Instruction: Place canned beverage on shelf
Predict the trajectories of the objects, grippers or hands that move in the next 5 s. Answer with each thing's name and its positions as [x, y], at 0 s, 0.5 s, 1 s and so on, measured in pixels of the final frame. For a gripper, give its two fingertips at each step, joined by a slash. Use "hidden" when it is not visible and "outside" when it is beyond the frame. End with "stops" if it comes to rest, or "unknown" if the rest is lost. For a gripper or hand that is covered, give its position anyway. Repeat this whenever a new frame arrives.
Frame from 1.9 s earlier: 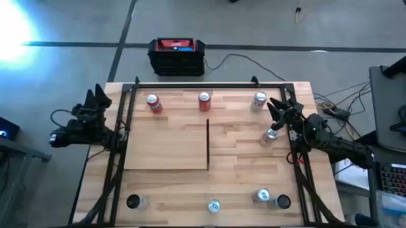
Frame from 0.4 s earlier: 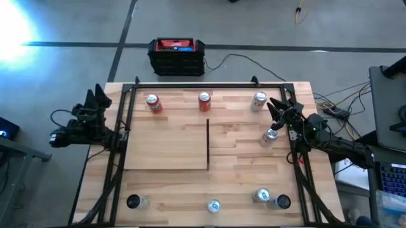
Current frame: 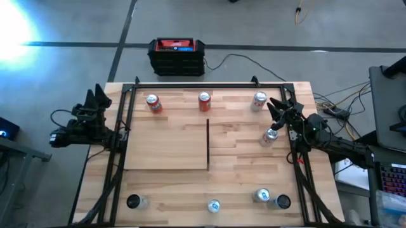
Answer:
robot's left gripper: [98, 85]/[90, 90] [98, 85]/[90, 90] [98, 85]/[90, 90] [98, 85]/[90, 90] [98, 85]/[90, 90] [98, 85]/[90, 90] [98, 85]/[90, 90] [101, 85]/[95, 90] [136, 97]/[135, 103] [141, 101]/[140, 108] [152, 107]/[154, 116]

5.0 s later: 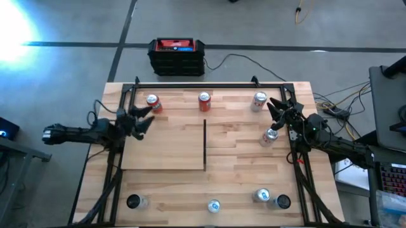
robot's left gripper: [152, 107]/[154, 116] [152, 103]/[155, 113] [153, 101]/[156, 111] [154, 96]/[161, 103] [144, 101]/[155, 101] [142, 107]/[155, 105] [147, 103]/[158, 99] [149, 104]/[159, 99] [150, 104]/[160, 99] [150, 104]/[160, 99] [151, 111]/[161, 108]

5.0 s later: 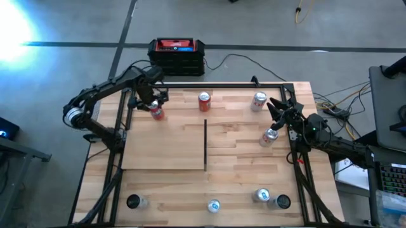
red soda can: [155, 110] [147, 123] [139, 135] [137, 136] [136, 138] [136, 139] [136, 139] [137, 139] [138, 139] [140, 139] [142, 138]
robot's left gripper: [151, 111]/[161, 108] [140, 124]/[152, 122] [133, 136]/[145, 134] [131, 138]/[142, 135] [129, 139]/[141, 136] [129, 140]/[142, 137] [127, 139]/[144, 134] [139, 125]/[156, 123] [169, 107]/[183, 110] [175, 95]/[187, 97] [190, 92]/[200, 96]

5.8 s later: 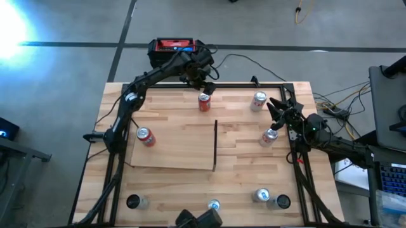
red soda can: [204, 102] [204, 102] [204, 102] [204, 102] [204, 102] [202, 103] [200, 107] [201, 109] [203, 109] stops
robot's left gripper: [200, 90]/[209, 94] [204, 91]/[212, 95] [201, 90]/[210, 95] [201, 93]/[210, 99] [200, 96]/[210, 102] [200, 97]/[208, 102] [196, 102]/[201, 110] [201, 103]/[200, 113] [206, 102]/[200, 111] [207, 100]/[200, 109] [208, 97]/[203, 110]

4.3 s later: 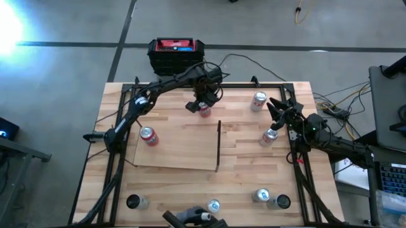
robot's left gripper: [207, 101]/[200, 110] [207, 100]/[201, 111] [206, 92]/[205, 106] [208, 93]/[211, 105] [206, 94]/[211, 106] [205, 96]/[208, 105] [206, 99]/[205, 109] [205, 98]/[206, 110] [201, 92]/[210, 102] [198, 95]/[213, 96] [196, 101]/[211, 100]

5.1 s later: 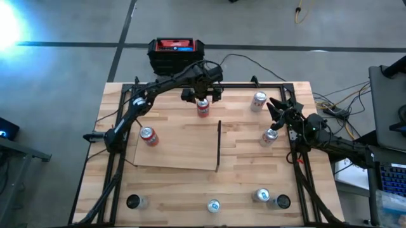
red soda can: [203, 108] [203, 108] [203, 108] [201, 109] [199, 109] [201, 112] [199, 123] [188, 137] [172, 147] hidden hidden
robot's left gripper: [196, 102]/[212, 102] [195, 104]/[211, 103] [196, 106]/[210, 106] [197, 107]/[207, 107] [192, 105]/[204, 107] [194, 107]/[205, 109] [196, 119]/[208, 122] [180, 135]/[192, 139] [166, 146]/[178, 148] [154, 154]/[167, 155] [144, 155]/[157, 155]

